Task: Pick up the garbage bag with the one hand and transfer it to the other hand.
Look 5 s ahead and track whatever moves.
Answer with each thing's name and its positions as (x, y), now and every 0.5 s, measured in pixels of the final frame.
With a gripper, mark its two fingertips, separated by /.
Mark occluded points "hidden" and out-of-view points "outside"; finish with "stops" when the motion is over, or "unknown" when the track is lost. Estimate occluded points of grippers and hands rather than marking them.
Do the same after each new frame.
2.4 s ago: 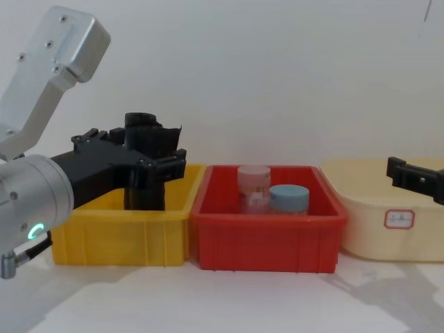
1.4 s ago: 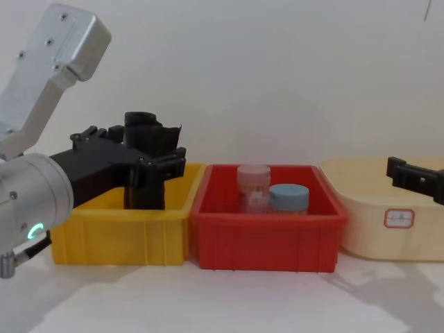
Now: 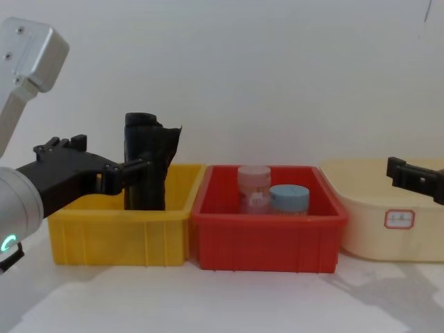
black garbage bag roll: (146, 185) (146, 184) (145, 184) (149, 177) (168, 141) (188, 106) (223, 83) (283, 82) (334, 99) (349, 105) (353, 107)
robot's left gripper: (89, 140)/(150, 158) (99, 136)/(156, 152) (114, 131)/(167, 145) (132, 133)/(164, 140) (136, 115)/(164, 121) (161, 53)/(189, 60) (210, 18)/(237, 26) (275, 20)/(300, 26) (327, 38)/(352, 44) (341, 44)/(366, 49) (345, 45)/(369, 51)
robot's right gripper: (388, 158)/outside (388, 158)/outside (388, 158)/outside (388, 158)/outside (388, 158)/outside (388, 158)/outside (388, 158)/outside (388, 158)/outside (388, 158)/outside (388, 158)/outside (376, 159)/(438, 144)

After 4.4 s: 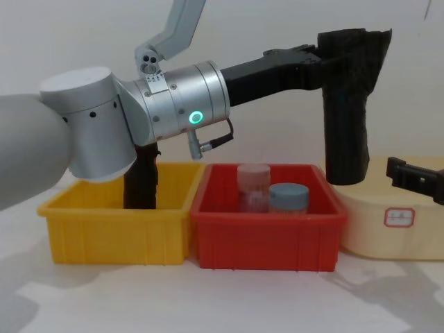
black garbage bag roll: (348, 105) (352, 107) (353, 107) (353, 107) (354, 108) (351, 108) (348, 109) (348, 109) (352, 106) (355, 93) (361, 83)
robot's left gripper: (340, 44)/(364, 49) (344, 45)/(369, 50) (345, 46)/(370, 51) (346, 46)/(371, 51) (346, 46)/(371, 51) (346, 46)/(371, 51) (346, 46)/(371, 51) (346, 46)/(371, 51) (346, 46)/(371, 51) (341, 45)/(377, 52) (335, 44)/(381, 54)
robot's right gripper: (388, 158)/outside (381, 158)/(443, 145) (352, 167)/(412, 146) (337, 168)/(396, 150) (322, 161)/(379, 146) (306, 158)/(361, 143) (293, 161)/(347, 145) (299, 167)/(345, 155) (317, 155)/(346, 150) (320, 137)/(350, 134) (321, 128)/(351, 126)

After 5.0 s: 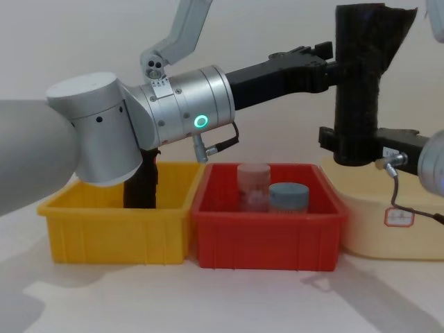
black garbage bag roll: (361, 83) (384, 100) (429, 101) (426, 166) hidden hidden hidden hidden hidden hidden hidden
robot's left gripper: (335, 44)/(381, 54) (335, 44)/(381, 54) (336, 44)/(381, 54) (335, 44)/(381, 53) (310, 39)/(359, 51) (266, 31)/(318, 46) (211, 22)/(267, 40) (132, 18)/(195, 39) (38, 15)/(111, 39) outside/(67, 37) outside/(52, 36)
robot's right gripper: (321, 128)/(351, 126) (353, 140)/(382, 137) (402, 139)/(431, 136) (425, 125)/outside (407, 110)/outside (359, 113)/(414, 108) (318, 136)/(372, 130) (298, 151)/(353, 143) (284, 166)/(337, 149) (274, 186)/(324, 165) (266, 198)/(315, 176)

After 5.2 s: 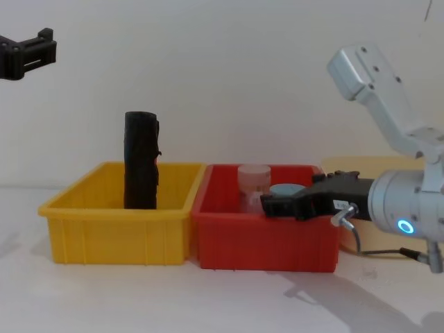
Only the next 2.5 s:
toothpick jar with blue lid: (289, 217) (289, 215) (290, 214) (302, 176) (348, 106) (383, 121)
robot's right gripper: (262, 197)/(310, 176) (257, 196)/(305, 177) (270, 191)/(302, 179) (282, 147)/(315, 140) (331, 77)/(366, 75) (375, 84)/(411, 82)

